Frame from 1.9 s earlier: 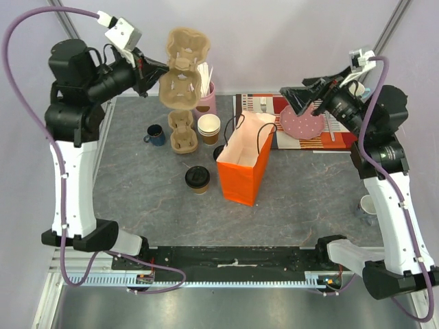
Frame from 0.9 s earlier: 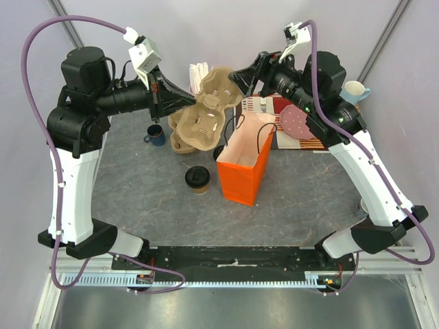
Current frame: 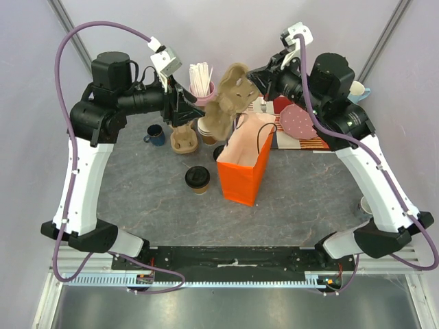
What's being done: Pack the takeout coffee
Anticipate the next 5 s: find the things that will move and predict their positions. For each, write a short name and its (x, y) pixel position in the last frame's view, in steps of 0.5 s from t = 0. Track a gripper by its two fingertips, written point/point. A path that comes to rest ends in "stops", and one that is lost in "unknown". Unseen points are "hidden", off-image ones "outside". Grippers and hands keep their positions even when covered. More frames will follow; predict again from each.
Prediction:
brown pulp cup carrier: (229, 101) (251, 82) (269, 82) (266, 101) (255, 124) (243, 133) (244, 127) (245, 136) (247, 149) (249, 155) (252, 162)
orange paper bag: (245, 159) (244, 158) (244, 158) (242, 158) (245, 160) (249, 162) (248, 164) (247, 167) (247, 172) (249, 174) (250, 175)
robot's left gripper: (198, 100)/(205, 112) (199, 101)/(209, 116) (219, 126)/(228, 139) (225, 128)/(225, 128) (224, 135)/(224, 135) (224, 134)/(224, 134) (224, 134)/(224, 134) (224, 134)/(224, 134) (224, 134)/(224, 134) (225, 137)/(225, 137) (226, 141)/(226, 141)
robot's right gripper: (249, 72)/(249, 72) (274, 55)/(274, 55) (291, 56)/(291, 56) (283, 74)/(283, 74) (263, 97)/(263, 97) (251, 107)/(251, 107) (256, 98)/(256, 98) (260, 105)/(260, 105) (261, 124)/(261, 124) (265, 137)/(265, 137) (265, 150)/(265, 150)

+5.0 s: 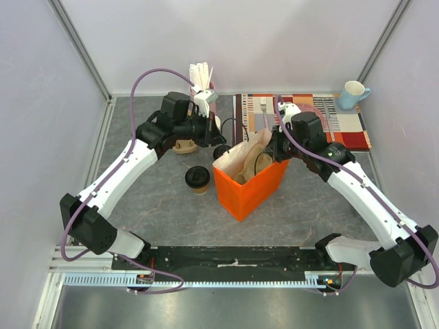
brown pulp cup carrier: (252, 162) (255, 169) (258, 183) (257, 187) (254, 187) (254, 188) (254, 191) (254, 193) (255, 195) stops
orange paper bag: (250, 175) (249, 177) (253, 186) (252, 191) (251, 191) (251, 190) (251, 193) stops
robot's left gripper: (226, 141)/(226, 141) (227, 142)/(227, 142) (233, 161)/(233, 161) (230, 167)/(230, 167) (229, 169)/(229, 169) (230, 168)/(230, 168) (226, 172)/(226, 172) (224, 172)/(224, 172) (224, 171)/(224, 171) (223, 167)/(223, 167) (228, 165)/(228, 165)
robot's right gripper: (265, 150)/(265, 150) (263, 154)/(263, 154) (267, 167)/(267, 167) (266, 171)/(266, 171) (259, 171)/(259, 171) (256, 171)/(256, 171) (258, 174)/(258, 174) (259, 174)/(260, 173) (254, 176)/(265, 165) (244, 170)/(261, 152) (244, 155)/(262, 136)

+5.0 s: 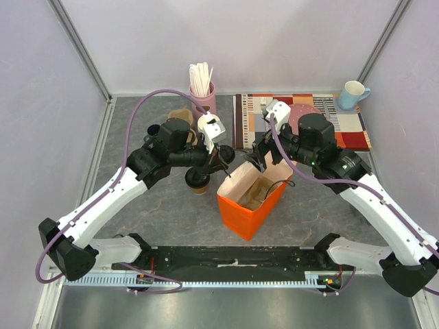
coffee cup with black lid: (198, 180) (198, 180) (198, 180) (198, 180) (198, 180) (198, 180) (198, 180) (198, 180) (199, 175) (200, 131) (226, 123)
robot's left gripper: (228, 166)/(228, 166) (220, 157)/(230, 178) (218, 155)/(225, 179) (190, 155)/(198, 176) (191, 173)/(189, 191) (195, 175)/(191, 187) (198, 180)/(195, 186) (197, 182)/(194, 188) (196, 180)/(196, 180) (199, 138)/(199, 138) (226, 129)/(226, 129)
robot's right gripper: (245, 155)/(262, 136) (248, 154)/(266, 133) (238, 148)/(255, 128) (239, 148)/(255, 125) (246, 150)/(260, 127) (251, 142)/(267, 122) (253, 139)/(270, 119) (254, 138)/(270, 119) (254, 136)/(271, 116) (260, 127)/(279, 109) (272, 117)/(297, 106)

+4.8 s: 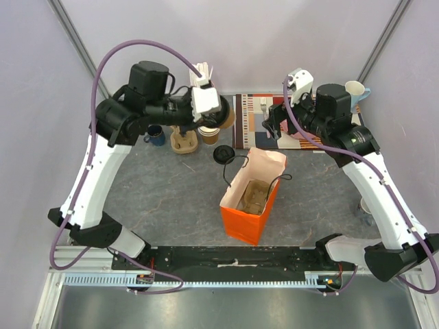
coffee cup with black lid: (217, 113) (243, 145) (251, 166) (255, 177) (252, 180) (245, 195) hidden hidden hidden hidden hidden
robot's left gripper: (216, 121)/(216, 121) (243, 155)/(243, 155) (246, 177)/(246, 177) (254, 184)/(254, 184) (251, 181)/(251, 181) (243, 200)/(243, 200) (236, 213)/(236, 213) (232, 219)/(232, 219) (237, 220)/(237, 220) (237, 220)/(237, 220) (240, 214)/(234, 218)
robot's right gripper: (264, 122)/(286, 108) (282, 117)/(309, 110) (284, 121)/(311, 113) (285, 126)/(311, 118) (285, 129)/(311, 121) (287, 135)/(313, 127) (289, 138)/(315, 130) stops

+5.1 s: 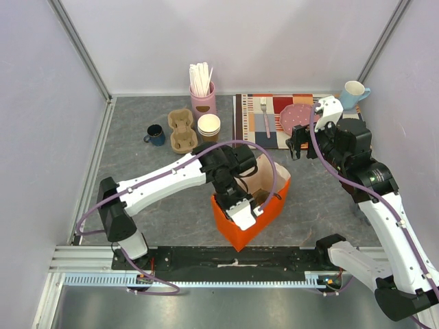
robot's left gripper: (242, 211)/(234, 216) (245, 201)/(234, 209) (242, 185)/(232, 197) (242, 165)/(236, 182) (236, 133)/(240, 154) (202, 105)/(214, 122) (173, 103)/(189, 113) (187, 109)/(199, 111) (193, 105)/(203, 106) (197, 81)/(206, 82) (197, 71)/(203, 72)
robot's right gripper: (288, 140)/(314, 132) (286, 141)/(311, 132) (284, 141)/(310, 132) (282, 139)/(307, 130) (278, 130)/(303, 122) (279, 116)/(305, 109) (274, 107)/(300, 101) (271, 93)/(296, 86) (272, 95)/(297, 89) (267, 100)/(290, 93) (268, 101)/(292, 94)

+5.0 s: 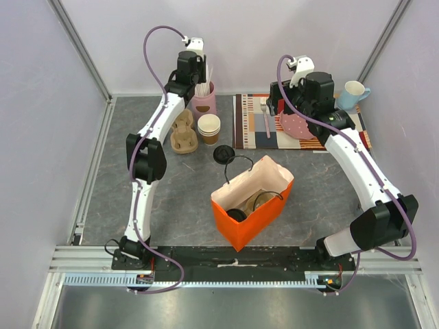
white wrapped straw: (195, 86) (195, 86) (195, 86) (195, 86) (195, 86) (196, 86) (196, 86) (197, 85) (195, 77) (199, 67) (238, 69)
robot's left gripper: (198, 70)/(204, 71) (193, 69)/(199, 69) (189, 66)/(195, 68) (193, 72)/(194, 72) (194, 72)/(194, 72) (190, 73)/(193, 73) (196, 74)/(196, 74) (197, 73)/(197, 73) (194, 54)/(194, 54) (193, 37)/(193, 37) (241, 51)/(241, 51)
robot's right gripper: (268, 101)/(292, 95) (271, 101)/(295, 94) (271, 101)/(295, 95) (271, 101)/(296, 95) (271, 101)/(296, 95) (271, 101)/(296, 95) (272, 101)/(297, 95) (273, 101)/(298, 95) (272, 102)/(297, 96) (273, 102)/(298, 95) (286, 100)/(312, 97)

